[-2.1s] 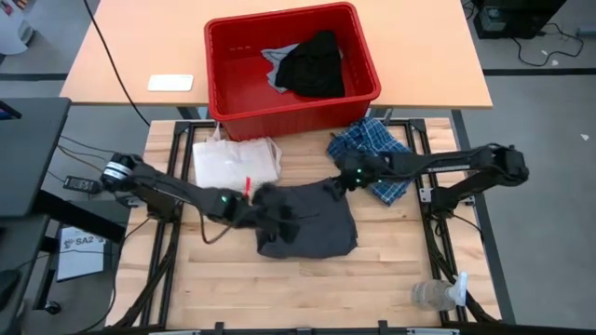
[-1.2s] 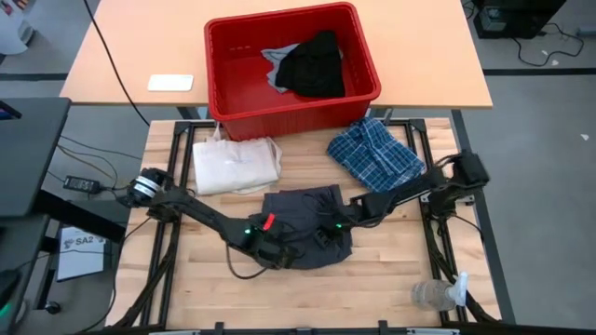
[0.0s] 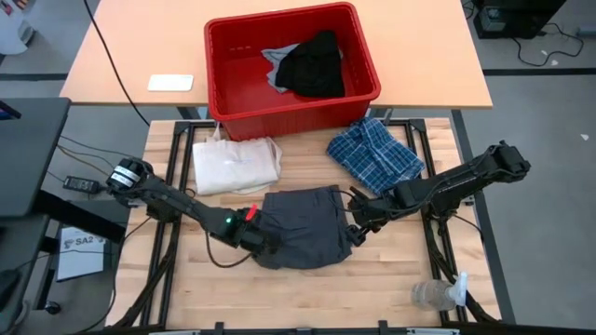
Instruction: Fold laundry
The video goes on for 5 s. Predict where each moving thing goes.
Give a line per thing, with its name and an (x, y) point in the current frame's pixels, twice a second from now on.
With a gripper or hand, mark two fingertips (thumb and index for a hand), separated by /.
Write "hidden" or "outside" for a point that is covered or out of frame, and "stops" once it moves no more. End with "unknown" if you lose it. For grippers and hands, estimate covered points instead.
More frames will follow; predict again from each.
dark gray shorts: (304, 228) (308, 227) (313, 224) (319, 219) (331, 201) (359, 164) (381, 150) (383, 151) (375, 157) stops
black shirt: (312, 67) (312, 67) (312, 67) (312, 67) (312, 67) (312, 67) (312, 67) (310, 65) (303, 57) stops
red plastic bin: (292, 71) (292, 71) (292, 71) (292, 71) (292, 71) (292, 71) (292, 70) (290, 67) (281, 60) stops
light gray garment: (294, 67) (294, 67) (294, 67) (294, 67) (294, 67) (294, 67) (294, 67) (293, 66) (286, 59) stops
robot's left gripper: (251, 238)/(271, 243) (257, 239)/(274, 241) (271, 230)/(281, 232) (289, 224)/(291, 225) (308, 206)/(309, 207) (330, 155)/(330, 156) (358, 135)/(358, 136) (348, 131)/(349, 132) (337, 121)/(341, 128) (339, 107)/(343, 114) (332, 129)/(335, 135)
robot's right gripper: (347, 240)/(361, 227) (340, 234)/(352, 227) (339, 223)/(350, 220) (338, 223)/(343, 222) (339, 207)/(340, 208) (368, 174)/(370, 174) (400, 162)/(402, 162) (404, 164)/(406, 166) (397, 156)/(407, 161) (377, 148)/(385, 149) (370, 174)/(373, 173)

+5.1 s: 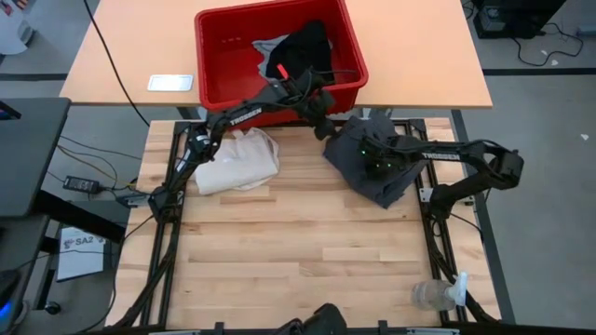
black shirt: (302, 56) (302, 57) (302, 58) (302, 58) (303, 60) (304, 61) (305, 66) (305, 68) (294, 65) (279, 60) (280, 64)
light gray garment: (285, 58) (285, 58) (285, 59) (285, 59) (286, 60) (287, 62) (288, 66) (289, 68) (281, 69) (265, 74) (261, 81)
hand on the left: outside (282, 321)/(260, 303) (260, 285)/(240, 268) (243, 272)/(226, 254) (240, 289)/(226, 270) (242, 298)/(230, 278) (262, 268)/(248, 252) (268, 256)/(254, 242) (258, 253)/(241, 234) (248, 255)/(226, 228) outside
hand on the right: outside outside outside outside outside (368, 292)/(390, 274) (375, 291)/(396, 274) (378, 288)/(400, 271) (377, 290)/(400, 274) (377, 296)/(400, 281) outside
robot's left gripper: (335, 129)/(338, 135) (320, 90)/(326, 95) (270, 60)/(279, 62) (270, 51)/(277, 54) (262, 76)/(269, 80) (255, 105)/(262, 108) (276, 67)/(284, 72) (273, 78)/(281, 83) (277, 50)/(278, 51) outside outside
robot's right gripper: (370, 177)/(374, 176) (355, 155)/(360, 154) (337, 116)/(343, 113) (332, 47)/(342, 46) (327, 54)/(335, 51) (330, 80)/(337, 76) (332, 61)/(339, 55) (335, 57)/(343, 52) (336, 56)/(343, 53) (337, 47)/(343, 42) (339, 45)/(347, 34)

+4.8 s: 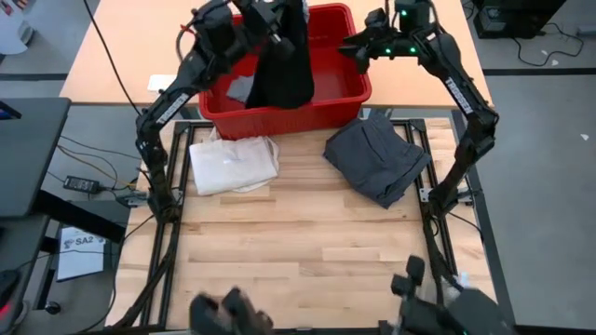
black shirt: (282, 61) (277, 68) (272, 74) (273, 75) (274, 76) (270, 72) (287, 68) (299, 64) (309, 61) (320, 88) (323, 128)
light gray garment: (261, 80) (263, 83) (264, 87) (265, 87) (265, 87) (266, 88) (267, 88) stops
hand on the left: outside outside outside outside (226, 333)/(197, 319) (208, 312)/(169, 289) (214, 317)/(185, 298) outside outside outside outside
hand on the right: outside outside (341, 330)/(359, 321) (326, 332)/(344, 324) (310, 333)/(328, 326) (333, 324)/(349, 307) (372, 325)/(396, 307) outside outside outside outside
robot's left gripper: outside (255, 13)/(255, 13) (250, 7)/(251, 8) (257, 10)/(257, 10) (262, 15)/(262, 16) (233, 8)/(234, 8) (238, 34)/(247, 42) (264, 34)/(270, 40) (268, 13)/(269, 13) (286, 46)/(287, 47) (292, 128)/(293, 129)
robot's right gripper: (337, 49)/(343, 41) (334, 59)/(341, 48) (295, 77)/(304, 58) (269, 112)/(279, 91) (271, 82)/(287, 72) (301, 47)/(301, 46) (329, 24)/(329, 23) (342, 4)/(342, 4) (350, 7)/(350, 7) (359, 26)/(359, 26) (374, 96)/(374, 96)

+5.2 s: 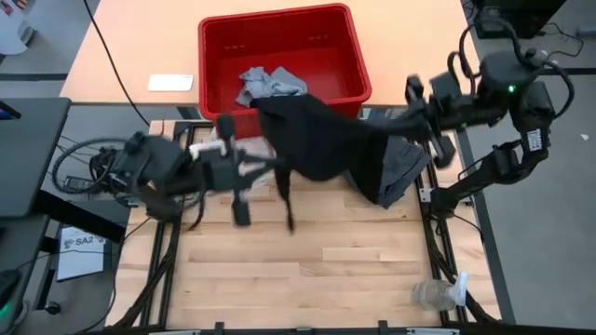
black shirt: (322, 145) (309, 182) (320, 246) (325, 283) (319, 248) (307, 221) (305, 217) stops
robot's left gripper: (285, 160)/(285, 161) (277, 239)/(277, 240) (284, 314)/(284, 315) (275, 313)/(275, 315) (264, 193)/(264, 193) (259, 163)/(260, 163) (255, 150)/(256, 152) (250, 147)/(259, 158) (278, 199)/(281, 219) (301, 271)/(300, 292) (299, 287)/(297, 307)
robot's right gripper: (379, 130)/(379, 130) (379, 216)/(379, 216) (410, 289)/(410, 289) (412, 266)/(412, 266) (361, 171)/(361, 171) (323, 152)/(323, 152) (322, 148)/(325, 144) (328, 170)/(336, 159) (329, 224)/(332, 209) (338, 288)/(334, 270) (346, 300)/(342, 284)

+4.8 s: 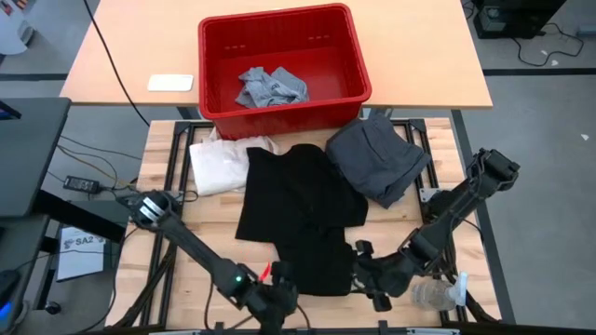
black shirt: (303, 214) (303, 214) (301, 221) (299, 229) (301, 242) (296, 237) (287, 215) (287, 208) (292, 214) (298, 224) (300, 226)
robot's left gripper: (298, 290)/(295, 310) (300, 281)/(299, 301) (301, 277)/(301, 293) (302, 314)/(301, 317) (300, 291)/(300, 293) (279, 227)/(280, 229) (273, 190)/(274, 191) (259, 179)/(266, 183) (258, 183)/(270, 189) (261, 223)/(273, 228) (264, 229)/(275, 238)
robot's right gripper: (349, 291)/(345, 275) (335, 304)/(332, 287) (333, 297)/(333, 282) (346, 315)/(346, 313) (332, 271)/(332, 270) (317, 221)/(317, 220) (305, 184)/(306, 183) (317, 178)/(324, 167) (325, 213)/(329, 203) (342, 251)/(344, 241) (328, 272)/(325, 259)

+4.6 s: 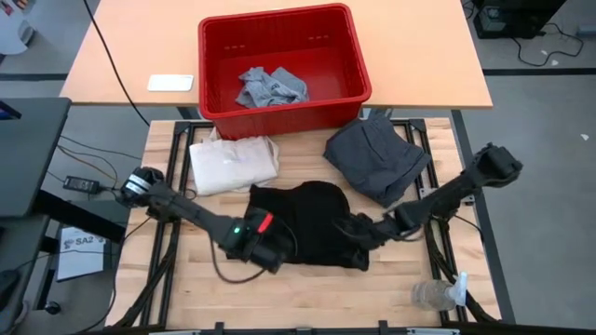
robot's left gripper: (265, 231)/(277, 237) (269, 222)/(277, 233) (262, 186)/(261, 198) (268, 177)/(266, 188) (244, 176)/(247, 184) (248, 189)/(252, 196) (254, 200)/(256, 205) (265, 211)/(266, 212) (249, 208)/(249, 209) (244, 208)/(244, 209) (252, 205)/(252, 205)
robot's right gripper: (341, 254)/(343, 243) (324, 277)/(321, 264) (283, 261)/(287, 251) (259, 255)/(266, 248) (261, 260)/(268, 253) (265, 255)/(273, 250) (264, 254)/(273, 250) (265, 266)/(272, 260) (255, 270)/(259, 257) (248, 267)/(250, 252) (247, 258)/(247, 258)

